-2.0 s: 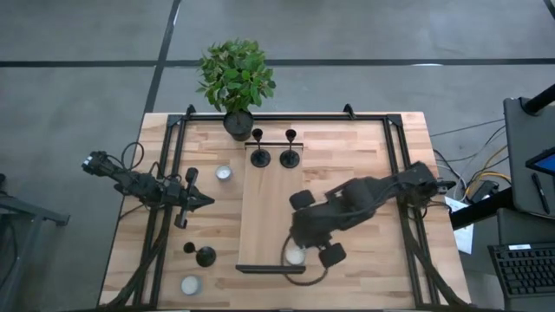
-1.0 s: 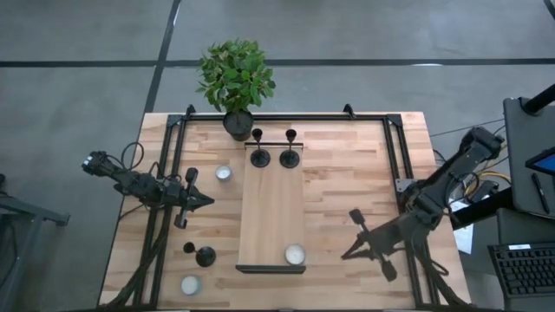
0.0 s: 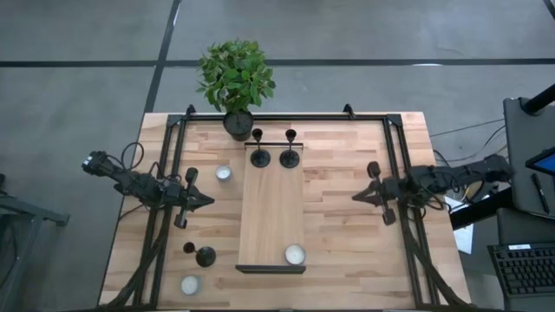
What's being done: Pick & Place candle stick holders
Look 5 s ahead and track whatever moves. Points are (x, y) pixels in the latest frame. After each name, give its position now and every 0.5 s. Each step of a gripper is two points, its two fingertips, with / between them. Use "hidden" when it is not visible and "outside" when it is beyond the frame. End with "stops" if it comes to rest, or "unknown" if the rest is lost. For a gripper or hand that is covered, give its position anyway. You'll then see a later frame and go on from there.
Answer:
robot's left gripper: (214, 201)/(214, 202) (213, 194)/(213, 195) (203, 170)/(203, 171) (200, 176)/(200, 176) (183, 205)/(183, 205) (180, 236)/(181, 241) (185, 257)/(185, 262) (195, 250)/(194, 256) (199, 253)/(198, 260) (202, 253)/(202, 260) (205, 251)/(205, 253)
robot's right gripper: (352, 199)/(352, 199) (360, 195)/(360, 195) (359, 188)/(359, 187) stops

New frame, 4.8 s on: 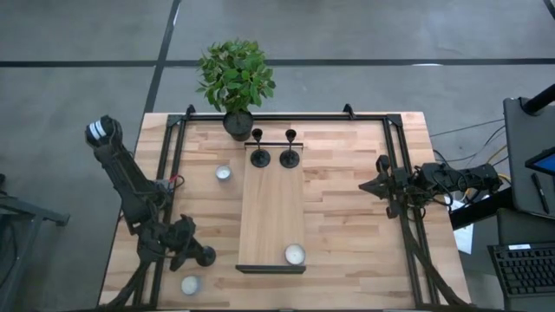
black candlestick holder: (200, 254) (203, 245) (207, 236) (205, 203) (218, 183) (245, 173) (265, 170) (272, 168) (274, 164) stops
robot's left gripper: (203, 253)/(202, 258) (208, 248)/(208, 248) (210, 238)/(210, 238) (204, 204)/(204, 205) (215, 179)/(215, 180) (250, 172)/(250, 172) (269, 167)/(269, 167) (276, 165)/(276, 166) (274, 160)/(275, 160) stops

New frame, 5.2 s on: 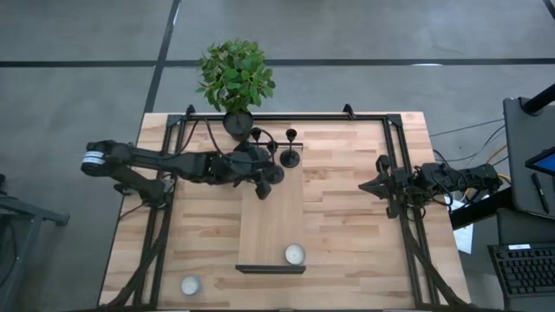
white candle in blue glass: (191, 285) (191, 285) (191, 285) (191, 285) (191, 285) (191, 285) (193, 286) (194, 288) (208, 273) (225, 255) (243, 237)
robot's left gripper: (274, 163)/(277, 167) (264, 167)/(266, 172) (236, 188)/(237, 193) (208, 233)/(208, 239) (199, 264)/(199, 270) (193, 279)/(192, 285) (195, 279)/(195, 284) (195, 282)/(195, 282) (193, 272)/(193, 272) (210, 240)/(210, 240) (243, 223)/(243, 223)

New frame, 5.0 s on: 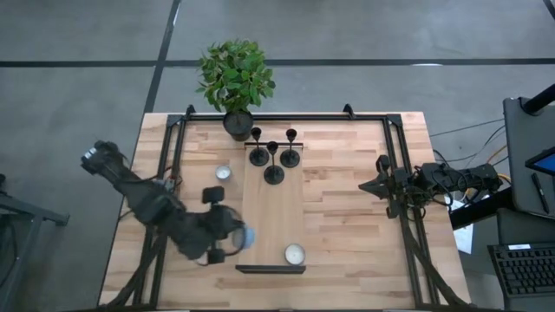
white candle in blue glass: (243, 237) (262, 245) (266, 252) stops
robot's left gripper: (243, 223)/(243, 223) (265, 235)/(265, 235) (268, 238)/(268, 239) (267, 240)/(267, 242) (264, 241)/(263, 243) (233, 221)/(233, 223) (213, 189)/(214, 190) (211, 170)/(218, 174) (213, 161)/(220, 164) (216, 167)/(222, 170) (215, 167)/(221, 169)

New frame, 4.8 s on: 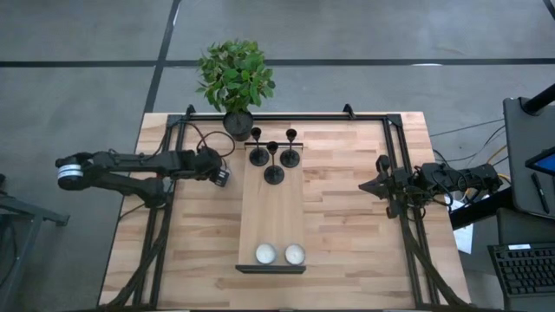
white candle in grey glass: (224, 173) (224, 173) (222, 175) (221, 176) (222, 185) (223, 211) (232, 230) (240, 246) (246, 253) (250, 255) (251, 257)
robot's left gripper: (214, 167)/(220, 170) (215, 166)/(220, 168) (214, 169)/(218, 170) (216, 169)/(217, 169) (220, 177)/(220, 177) (225, 200)/(225, 200) (238, 221)/(238, 221) (245, 235)/(245, 235) (250, 242)/(250, 242) (254, 244)/(254, 244) (253, 246)/(253, 248)

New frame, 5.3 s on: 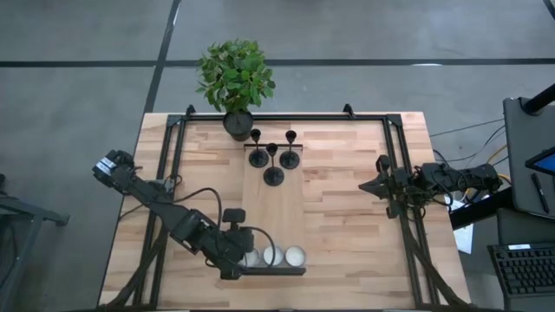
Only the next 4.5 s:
robot's left gripper: (253, 245)/(253, 249) (246, 226)/(246, 232) (242, 221)/(242, 221) (225, 209)/(225, 209) (216, 201)/(216, 201) stops

